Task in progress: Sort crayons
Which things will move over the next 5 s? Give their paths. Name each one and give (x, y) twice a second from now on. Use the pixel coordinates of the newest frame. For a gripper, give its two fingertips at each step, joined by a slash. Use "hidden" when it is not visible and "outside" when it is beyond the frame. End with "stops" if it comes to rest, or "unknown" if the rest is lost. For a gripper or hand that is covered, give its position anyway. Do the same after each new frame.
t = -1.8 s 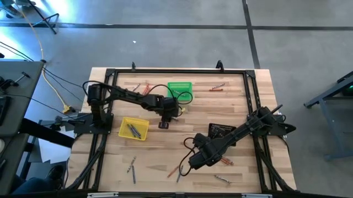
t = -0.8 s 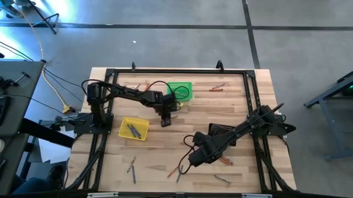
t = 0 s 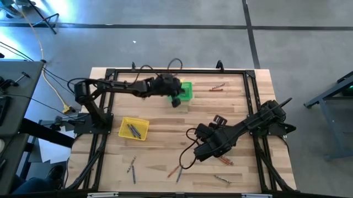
robot's left gripper: (185, 90)/(185, 90) (180, 85)/(180, 85) (180, 90)/(180, 91) (183, 99)/(184, 101) (173, 133)/(172, 135) (165, 144)/(164, 148) (162, 151)/(161, 154) stops
robot's right gripper: (206, 132)/(208, 128) (204, 126)/(206, 122) (204, 124)/(206, 120) (204, 126)/(207, 122) (207, 134)/(209, 130) (217, 154)/(220, 151) (217, 178)/(221, 175) (224, 183)/(227, 180) (224, 180)/(227, 177) (223, 178)/(224, 178) (215, 168)/(215, 168)

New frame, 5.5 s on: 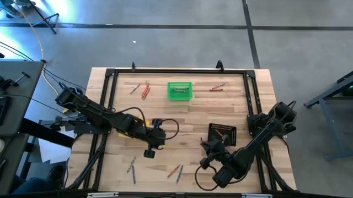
grey crayon: (205, 144) (204, 134) (205, 122) (210, 102) (207, 87) hidden hidden hidden hidden (179, 94) (179, 95)
robot's left gripper: (166, 140)/(165, 144) (174, 129)/(174, 133) (169, 114)/(169, 117) (159, 101)/(160, 104) (154, 101)/(155, 104) (152, 104)/(152, 108) (151, 109)/(152, 112) (152, 110)/(153, 113) stops
robot's right gripper: (202, 143)/(202, 143) (199, 132)/(199, 132) (204, 121)/(204, 120) (212, 100)/(212, 100) (209, 87)/(209, 87) (189, 80)/(190, 80) (177, 83)/(178, 82) (178, 83)/(178, 83) (179, 89)/(180, 88) (180, 90)/(181, 88) (189, 110)/(191, 108)

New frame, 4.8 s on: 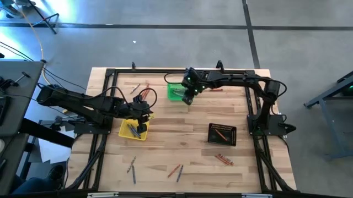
robot's left gripper: (153, 113)/(154, 117) (158, 114)/(158, 117) (166, 126)/(166, 130) (166, 144)/(165, 148) (161, 155)/(160, 159) stops
robot's right gripper: (183, 97)/(185, 94) (196, 130)/(197, 127) (204, 154)/(205, 151) (213, 167)/(215, 165) (220, 160)/(223, 158) (227, 162)/(230, 160) (221, 164)/(224, 162) (220, 162)/(223, 160) (218, 160)/(221, 158) stops

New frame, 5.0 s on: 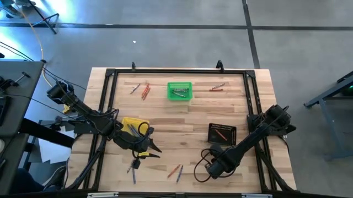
robot's left gripper: (161, 153)/(160, 157) (161, 153)/(160, 157) (162, 153)/(160, 157) (168, 141)/(167, 145) (170, 136)/(169, 140) (170, 136)/(169, 140) (169, 137)/(169, 141) (166, 145)/(165, 149) (163, 151)/(162, 155) stops
robot's right gripper: (217, 162)/(220, 160) (218, 162)/(218, 162) (210, 155)/(210, 155) (217, 126)/(217, 126) (223, 131)/(223, 130) (223, 135)/(225, 134) (214, 145)/(217, 143) (219, 164)/(222, 162) (225, 161)/(228, 159) (228, 158)/(230, 156) (228, 159)/(231, 157)

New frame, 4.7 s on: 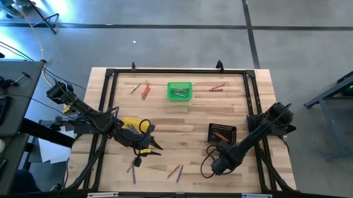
grey crayon: hidden hidden hidden hidden hidden (204, 111) (188, 93) (176, 92) (174, 93) stops
robot's left gripper: (163, 151)/(161, 155) (163, 151)/(161, 155) (162, 151)/(161, 155) (163, 150)/(161, 154) (163, 145)/(162, 149) (159, 121)/(159, 124) (155, 110)/(155, 114) (153, 111)/(153, 115) (153, 112)/(153, 116) (156, 117)/(156, 120) (161, 115)/(161, 119)
robot's right gripper: (228, 158)/(231, 157) (228, 159)/(231, 157) (228, 158)/(229, 158) (228, 156)/(228, 156) (215, 141)/(215, 141) (204, 113)/(204, 113) (188, 94)/(188, 94) (182, 87)/(182, 87) (180, 93)/(181, 90) (209, 97)/(211, 93) (221, 96)/(224, 92)

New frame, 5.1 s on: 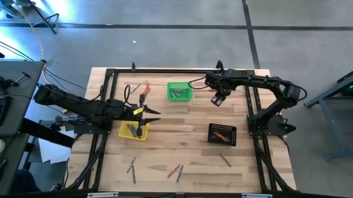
red-orange crayon: (216, 90) (216, 90) (216, 90) (216, 90) (217, 91) (218, 94) (220, 105) (222, 112) hidden hidden hidden
robot's left gripper: (161, 114)/(161, 118) (162, 108)/(162, 112) stops
robot's right gripper: (221, 96)/(224, 93) (218, 93)/(220, 90) (218, 91)/(220, 88) (216, 92)/(218, 88) (216, 94)/(218, 91) (217, 96)/(217, 96) (218, 98)/(218, 98) (221, 124)/(221, 124) (222, 137)/(222, 137) (220, 135)/(221, 134) (221, 135)/(223, 133)

